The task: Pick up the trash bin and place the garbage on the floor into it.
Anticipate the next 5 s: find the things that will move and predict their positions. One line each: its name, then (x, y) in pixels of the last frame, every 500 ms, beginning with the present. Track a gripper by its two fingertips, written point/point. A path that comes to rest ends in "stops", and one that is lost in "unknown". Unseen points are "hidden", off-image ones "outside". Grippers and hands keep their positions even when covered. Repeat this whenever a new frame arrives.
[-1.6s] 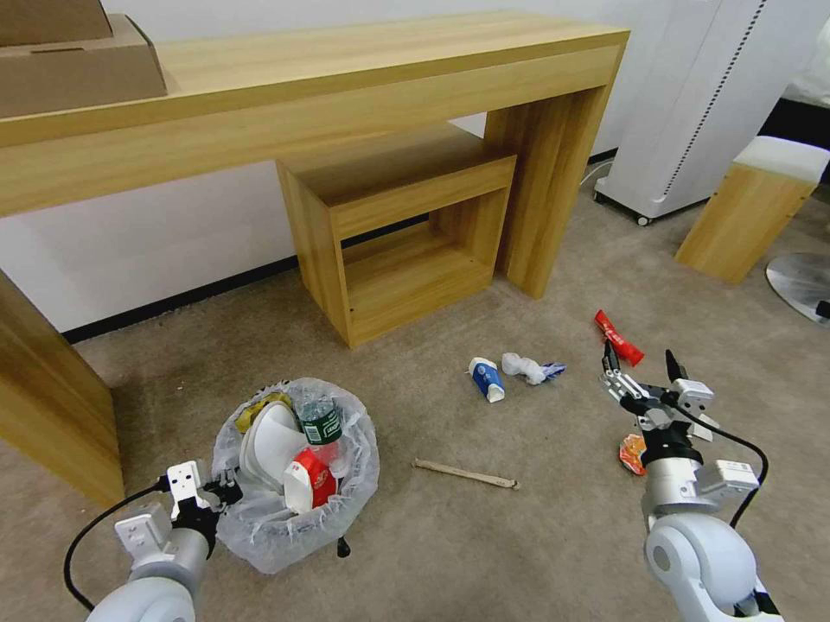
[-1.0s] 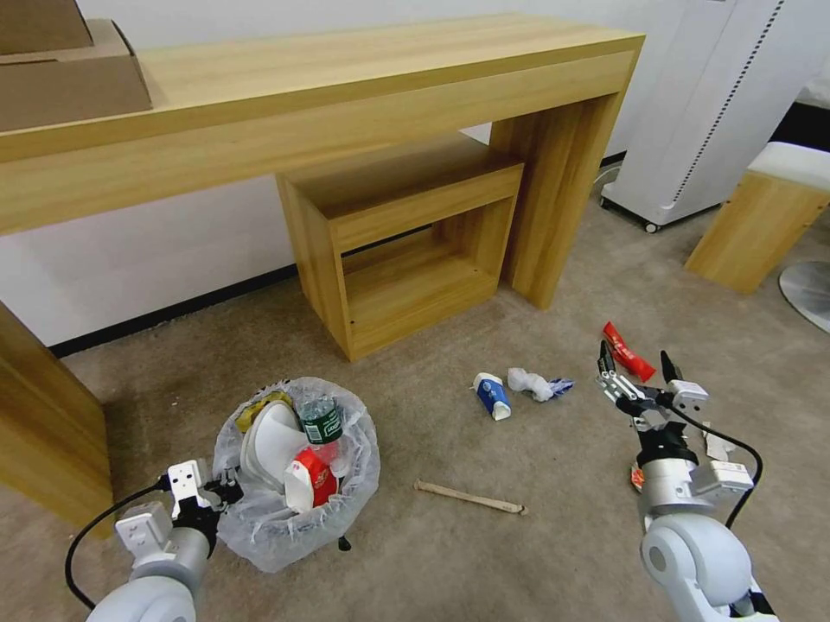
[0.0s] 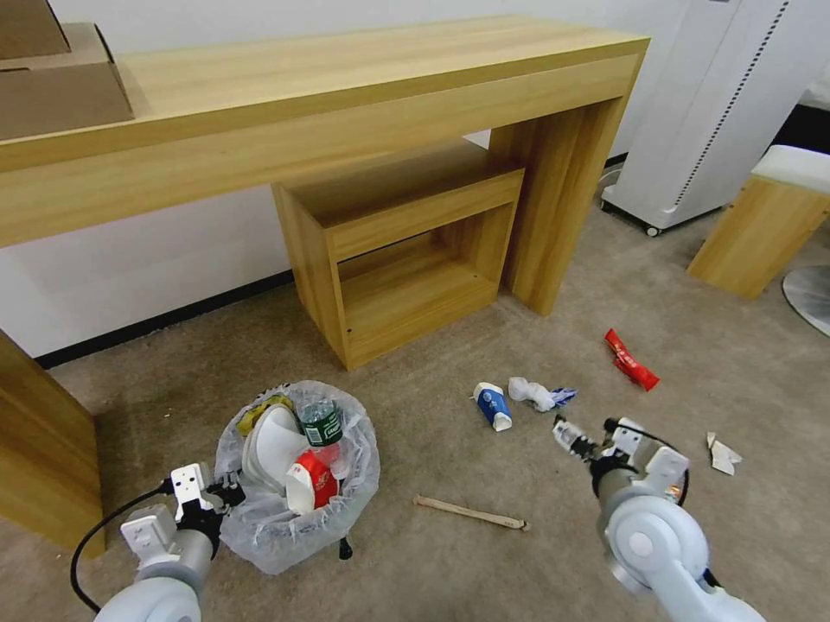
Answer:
robot's right gripper: (605, 446)/(558, 418) (555, 484)/(515, 450) (561, 473)/(515, 455) (544, 458)/(510, 491) (538, 489)/(513, 529) (524, 489)/(499, 527) (518, 480)/(477, 492) (528, 488)/(483, 486) (514, 492)/(481, 522) stops

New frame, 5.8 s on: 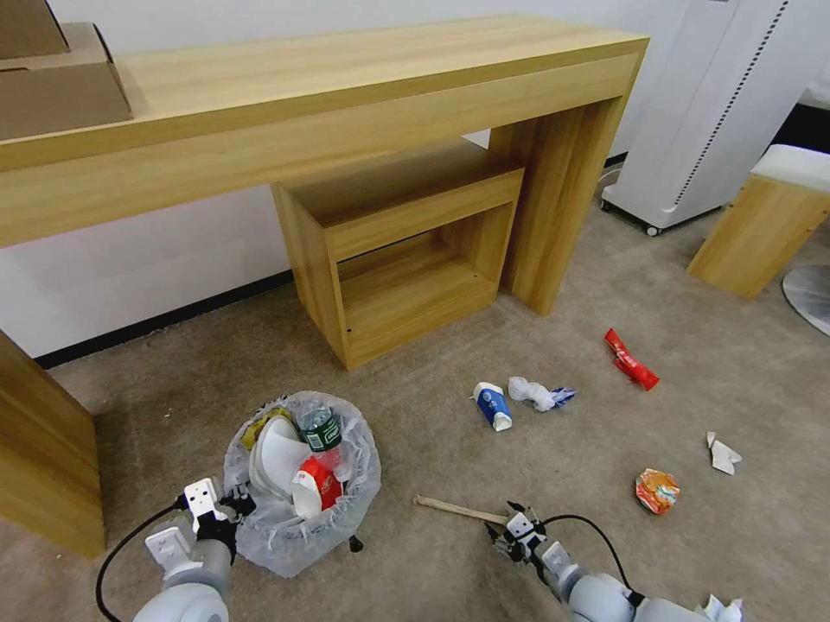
wooden stick: (472, 512) (471, 511) (471, 511) (472, 506) (473, 501) (473, 499) (474, 498) (477, 496) (481, 487) (485, 474) (470, 447)
robot's right gripper: (509, 505)/(487, 526) (506, 511)/(491, 526) (505, 513)/(494, 523) (503, 511)/(496, 518) (508, 507)/(502, 512) (503, 504)/(503, 504) (512, 497)/(498, 508) (511, 498)/(503, 505) (514, 501)/(508, 506) (510, 502)/(509, 502) (501, 485)/(501, 486)

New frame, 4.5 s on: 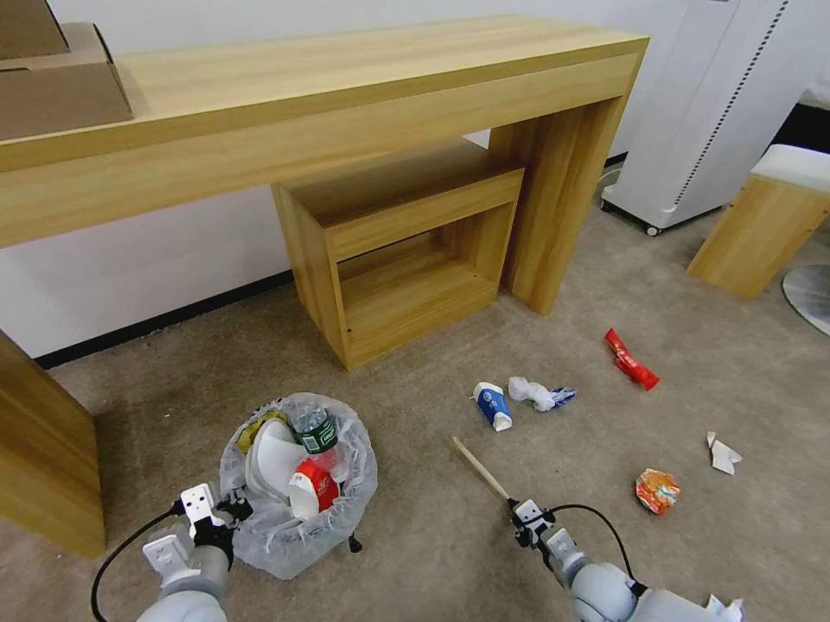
wooden stick: (485, 474) (470, 447) (417, 395) (343, 379) (281, 408) (265, 433) (275, 438) (270, 482) stops
robot's right gripper: (510, 502)/(509, 502) (501, 485)/(501, 486) (444, 424)/(444, 425) (375, 412)/(375, 412) (331, 447)/(331, 448) (318, 466)/(318, 466) (326, 468)/(326, 469) (338, 447)/(320, 477) (375, 372)/(345, 403) (501, 312)/(459, 323) (604, 307)/(550, 308)

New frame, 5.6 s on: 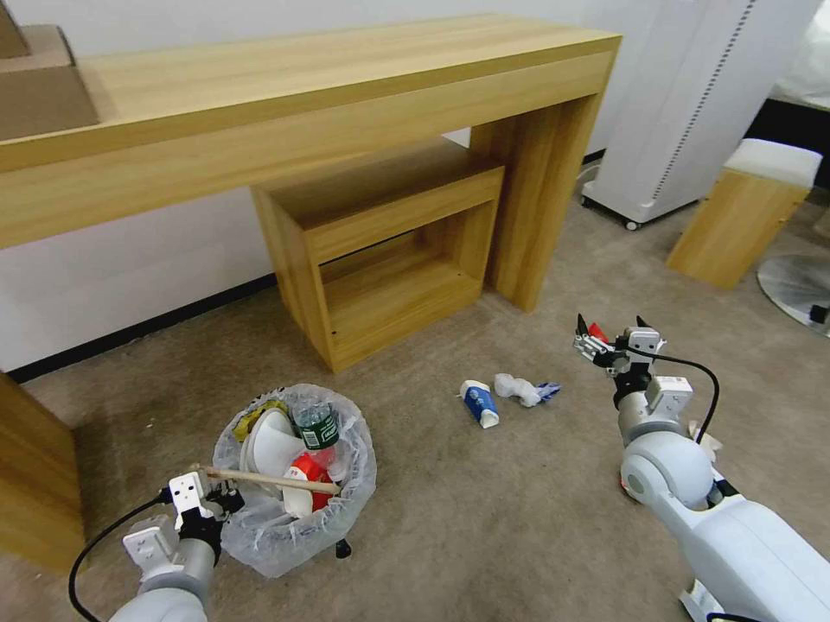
trash bin with plastic liner: (294, 479) (291, 480) (288, 480) (285, 481) (281, 483) (277, 484) (267, 486) (259, 487) (266, 487) (274, 487) (279, 487)
wooden stick: (267, 479) (263, 480) (259, 480) (255, 481) (252, 483) (250, 484) (241, 486) (234, 487) (240, 486) (248, 487) (253, 487)
blue paper cup: (479, 403) (444, 402) (410, 400) (382, 400) (381, 403) (380, 421) (381, 431) (381, 439) stops
robot's left gripper: (234, 466)/(234, 466) (233, 466)/(234, 466) (230, 466)/(231, 466) (221, 470)/(222, 470) (219, 473)/(219, 473) (221, 473)/(221, 473) (217, 471)/(218, 471) (196, 477)/(197, 477) (206, 478)/(207, 477) (216, 479)/(216, 478) (219, 479)/(219, 478)
robot's right gripper: (639, 321)/(581, 318) (638, 318)/(579, 316) (626, 318)/(568, 316) (615, 321)/(558, 320) (606, 322)/(550, 322) (602, 322)/(547, 323) (597, 322)/(542, 323) (592, 321)/(538, 323) (537, 361)/(491, 357) (469, 397)/(426, 397) (433, 422)/(393, 432)

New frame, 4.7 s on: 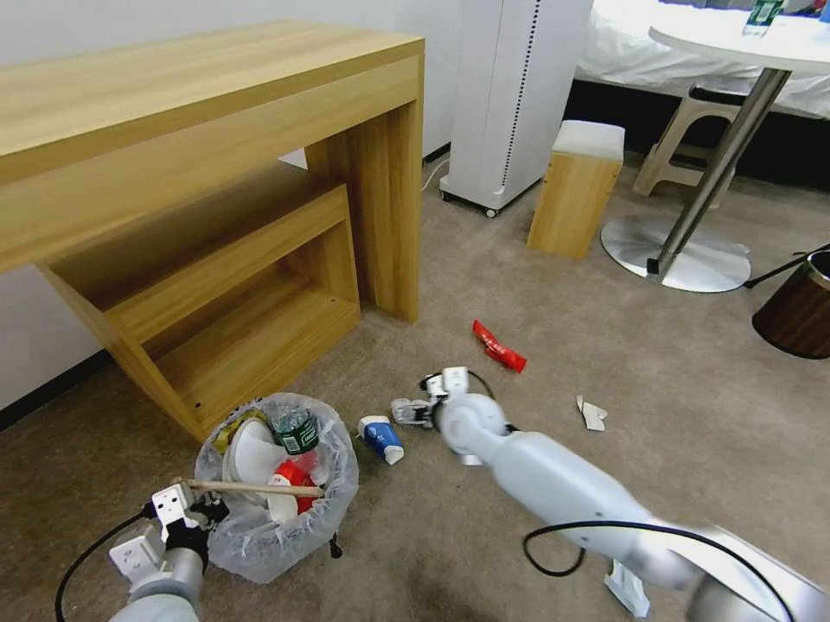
blue paper cup: (381, 439) (381, 439) (381, 439) (381, 439) (381, 438) (382, 428) (382, 380) (341, 350) (274, 401) (259, 444) (268, 454)
robot's right gripper: (446, 406)/(404, 409) (436, 428)/(397, 440) (419, 426)/(383, 440) (401, 432)/(367, 448) (396, 442)/(374, 454) (399, 447)/(396, 449) (404, 388)/(401, 389) (342, 347)/(340, 349) (285, 432)/(283, 435) (277, 455)/(275, 458) (289, 471)/(287, 473)

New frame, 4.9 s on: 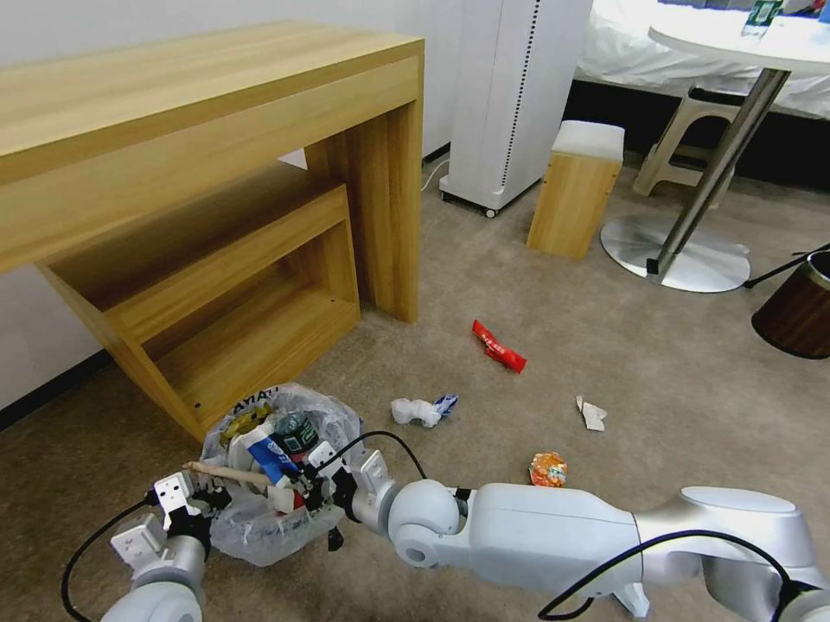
robot's right gripper: (289, 469)/(286, 472) (290, 464)/(277, 475) (316, 456)/(278, 490) (318, 413)/(273, 446) (481, 282)/(431, 289) (615, 299)/(559, 297) (630, 313)/(573, 308) (607, 310)/(552, 306) (592, 310)/(539, 308) (585, 310)/(531, 309) (580, 310)/(527, 309)

